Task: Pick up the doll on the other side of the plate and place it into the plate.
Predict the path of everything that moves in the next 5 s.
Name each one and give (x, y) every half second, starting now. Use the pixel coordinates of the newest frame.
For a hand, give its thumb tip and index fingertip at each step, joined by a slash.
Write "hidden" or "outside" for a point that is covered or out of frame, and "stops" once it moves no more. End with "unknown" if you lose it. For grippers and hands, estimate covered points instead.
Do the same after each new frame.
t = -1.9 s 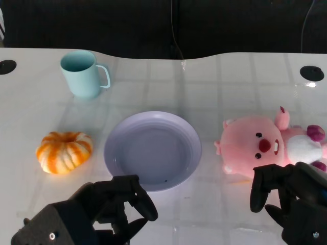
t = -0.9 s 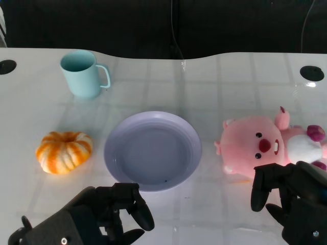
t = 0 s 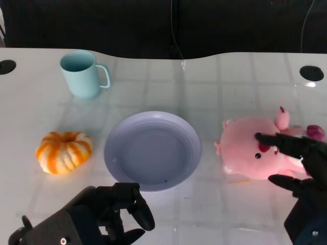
pink plush doll: (271, 148) (271, 148) (271, 141) (271, 134) (266, 133) (259, 129) (242, 127) (229, 132) (251, 139) (266, 145) (281, 152)
lavender plate: (153, 151) (153, 151) (153, 151) (153, 151) (153, 151) (153, 151) (152, 151) (135, 155) stops
left robot hand: (144, 231)/(151, 228) (146, 232)/(153, 229) (146, 232)/(153, 230) (146, 233)/(154, 231) (148, 236)/(157, 235) (152, 237)/(162, 237) (153, 238)/(163, 239) (154, 239)/(165, 241) (149, 236)/(160, 238) stops
right robot hand: (269, 178)/(256, 136) (291, 176)/(289, 113) (291, 161)/(286, 115) (291, 147)/(283, 117) (285, 139)/(279, 123) (282, 128)/(278, 122) (254, 109)/(255, 105) (237, 104)/(237, 101) (260, 101)/(258, 97) (274, 109)/(269, 97) (289, 117)/(280, 96)

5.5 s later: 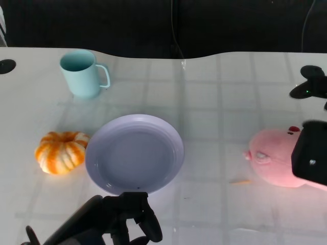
pink plush doll: (296, 159) (296, 159) (296, 159) (297, 156) (306, 143) (306, 138) (289, 114) (245, 111) (184, 123) (151, 132) (137, 139)
right robot hand: (304, 125)/(291, 95) (294, 131)/(299, 103) (296, 141)/(306, 118) (307, 149)/(310, 132) (311, 144)/(320, 125) (310, 145)/(322, 121) (304, 124)/(303, 92) (267, 121)/(256, 84) (210, 131)/(188, 91) (173, 141)/(150, 96) (149, 152)/(130, 100)

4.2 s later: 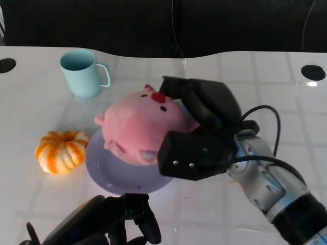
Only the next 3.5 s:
pink plush doll: (160, 128) (146, 135) (132, 142) stops
right robot hand: (188, 135)/(161, 93) (163, 146)/(142, 97) (139, 157)/(122, 101) (187, 169)/(169, 126) (236, 181)/(216, 150) (257, 189)/(238, 169) (260, 195)/(244, 186) (264, 201)/(250, 202)

